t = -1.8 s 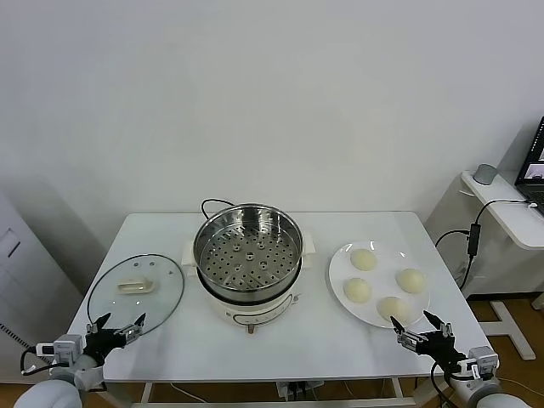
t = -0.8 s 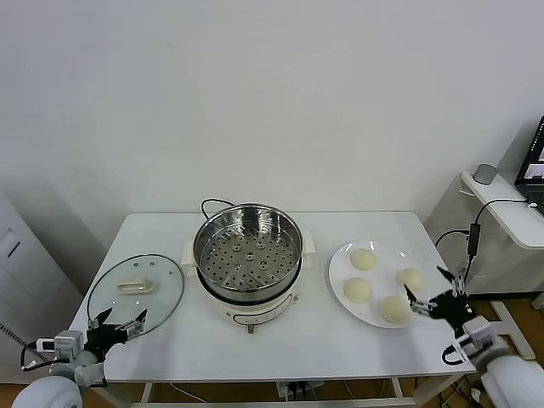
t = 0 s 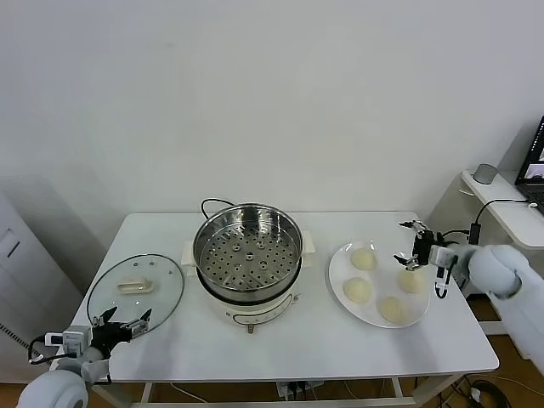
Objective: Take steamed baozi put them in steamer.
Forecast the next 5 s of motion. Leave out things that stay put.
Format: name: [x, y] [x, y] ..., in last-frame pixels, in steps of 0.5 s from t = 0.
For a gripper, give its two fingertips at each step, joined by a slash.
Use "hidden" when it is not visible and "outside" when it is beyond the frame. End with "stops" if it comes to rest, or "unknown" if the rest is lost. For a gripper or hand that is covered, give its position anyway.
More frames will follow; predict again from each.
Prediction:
white baozi: [364, 259] [364, 259] [364, 259] [364, 259] [363, 259] [366, 254] [339, 241] [303, 226] [268, 211] [252, 224] [249, 230]
robot's left gripper: [116, 310]/[149, 311] [114, 311]/[147, 312] [112, 312]/[145, 313] [112, 314]/[145, 315] [111, 317]/[144, 318] [110, 318]/[143, 319] [112, 318]/[145, 320] stops
robot's right gripper: [399, 228]/[395, 257] [386, 234]/[390, 263] [373, 238]/[381, 265] [363, 245]/[372, 271] [363, 254]/[368, 270] [366, 246]/[370, 260] [344, 207]/[352, 221] [287, 191]/[301, 202] [254, 211]/[270, 215] [244, 229]/[260, 230] [242, 236]/[259, 237]

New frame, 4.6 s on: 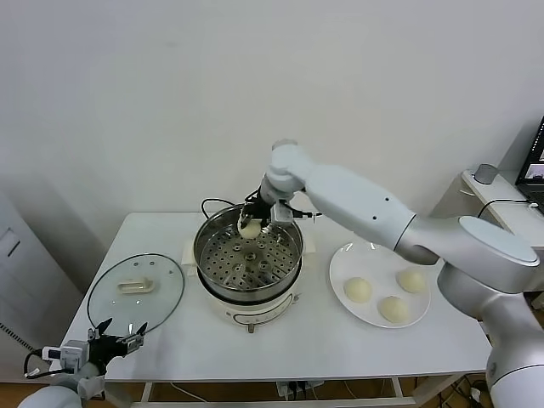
white baozi: [358, 290] [358, 290] [358, 290] [358, 290] [358, 290] [358, 290] [358, 290] [358, 290] [358, 288] [357, 285] [335, 258]
robot's right gripper: [243, 231]/[260, 232] [240, 236]/[261, 237] [236, 228]/[265, 230] [269, 193]/[298, 203] [322, 207]/[350, 225] [349, 234]/[370, 259] [356, 265]/[372, 291] [356, 278]/[369, 304] [355, 283]/[363, 302] [357, 277]/[364, 293] [354, 236]/[362, 253]

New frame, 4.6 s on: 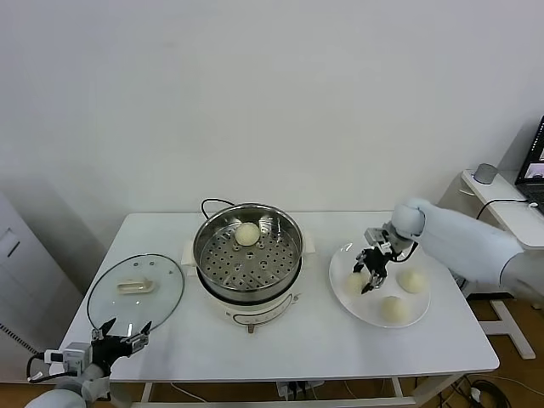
white baozi: [357, 284] [330, 252] [302, 219] [276, 217] [249, 234] [226, 249] [225, 256] stops
robot's right gripper: [357, 270]/[364, 286] [350, 227]/[358, 244] [305, 203]/[309, 220] [257, 214]/[259, 231] [238, 233]/[238, 250] [232, 245]/[232, 262] [231, 239]/[230, 267] [272, 215]/[276, 242] [344, 227]/[354, 254] [372, 256]/[385, 284] [386, 278]/[400, 306]

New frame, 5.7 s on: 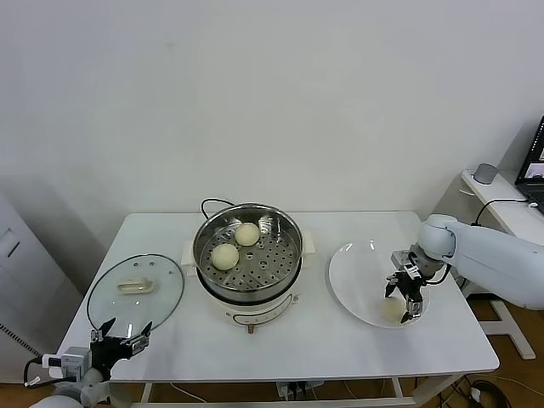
white baozi: [394, 309] [394, 309] [387, 277] [336, 218] [264, 224] [258, 251] [251, 278] stops
robot's right gripper: [391, 299]/[404, 323] [392, 303]/[400, 320] [381, 266]/[389, 282] [322, 213]/[333, 228] [253, 226]/[270, 236] [239, 266]/[258, 270] [242, 285]/[262, 285] [237, 280]/[271, 280] [251, 238]/[284, 248] [319, 203]/[343, 225] [383, 219]/[401, 244]

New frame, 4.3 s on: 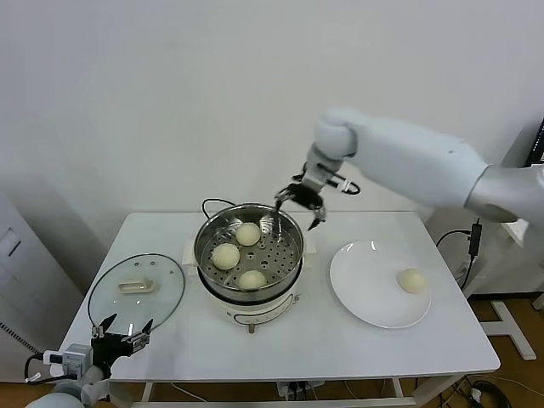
white baozi: [411, 280] [411, 280] [411, 280] [411, 280] [411, 280] [413, 280] [412, 277] [401, 258] [370, 228] [326, 211] [290, 223]
robot's right gripper: [287, 212]/[315, 231] [363, 209]/[383, 234] [401, 233]/[418, 258] [406, 250]/[421, 276] [406, 263]/[421, 289] [410, 269]/[423, 292] [411, 275]/[418, 290] [405, 252]/[412, 266] [373, 217]/[378, 232] [329, 205]/[331, 221] [296, 218]/[296, 234]

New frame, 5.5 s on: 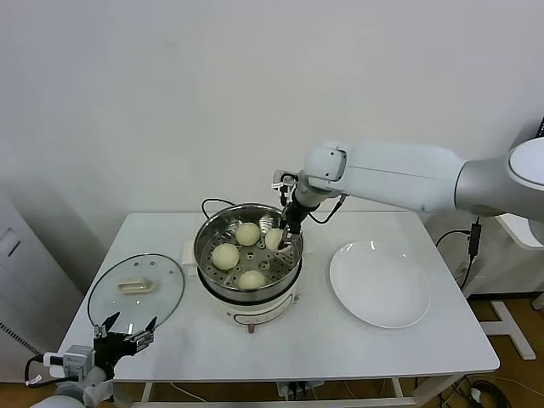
white baozi: [278, 241] [276, 250] stops
robot's left gripper: [119, 316]/[154, 319] [118, 317]/[153, 320] [116, 317]/[151, 319] [113, 311]/[148, 312] [112, 298]/[148, 299] [107, 284]/[143, 286] [94, 266]/[127, 280] [106, 266]/[123, 287] [124, 273]/[130, 293] [129, 265]/[134, 284] [132, 263]/[137, 279]
robot's right gripper: [285, 236]/[285, 251] [282, 244]/[281, 264] [281, 229]/[278, 256] [294, 197]/[284, 221] [325, 182]/[307, 199] [362, 202]/[339, 211] [403, 239]/[377, 242] [413, 258]/[386, 260] [414, 267]/[386, 269] stops

